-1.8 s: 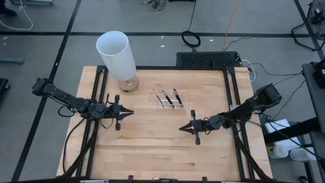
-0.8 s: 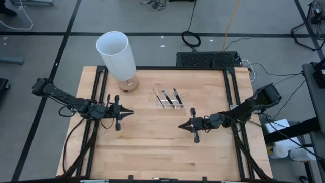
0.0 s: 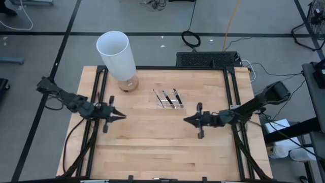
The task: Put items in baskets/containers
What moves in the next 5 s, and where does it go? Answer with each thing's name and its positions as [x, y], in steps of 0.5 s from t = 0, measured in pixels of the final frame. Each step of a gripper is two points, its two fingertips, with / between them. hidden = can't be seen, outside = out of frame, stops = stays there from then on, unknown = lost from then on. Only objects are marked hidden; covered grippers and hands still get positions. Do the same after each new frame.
robot's left gripper: [127, 116]/[127, 118] [118, 112]/[118, 113] [118, 99]/[119, 101] [125, 100]/[125, 101] [124, 98]/[124, 99] [124, 99]/[124, 99] [121, 102]/[121, 102] stops
robot's right gripper: [183, 119]/[183, 119] [197, 114]/[197, 114] [197, 106]/[197, 106] [195, 105]/[195, 105] [194, 101]/[194, 101] [200, 105]/[200, 105] [204, 107]/[204, 107] [201, 101]/[201, 101] [201, 102]/[201, 102] [198, 101]/[198, 101] [197, 101]/[197, 101]

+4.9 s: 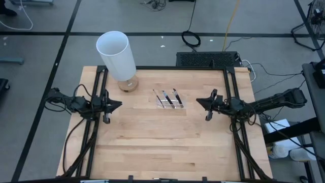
robot's left gripper: [122, 102]/[122, 104] [121, 101]/[121, 101] [118, 91]/[118, 91] [123, 98]/[123, 98] [125, 100]/[125, 100] [121, 100]/[121, 100] [119, 101]/[119, 102] [120, 101]/[120, 102] [121, 100]/[121, 100] [126, 102]/[126, 103] [126, 102]/[126, 103]
robot's right gripper: [197, 101]/[197, 101] [198, 98]/[198, 98] [200, 100]/[200, 100] [198, 102]/[198, 102] [201, 99]/[201, 99] [206, 99]/[206, 99] [206, 102]/[206, 102] [206, 101]/[206, 101] [210, 106]/[210, 106] [206, 107]/[206, 107] [203, 110]/[203, 110]

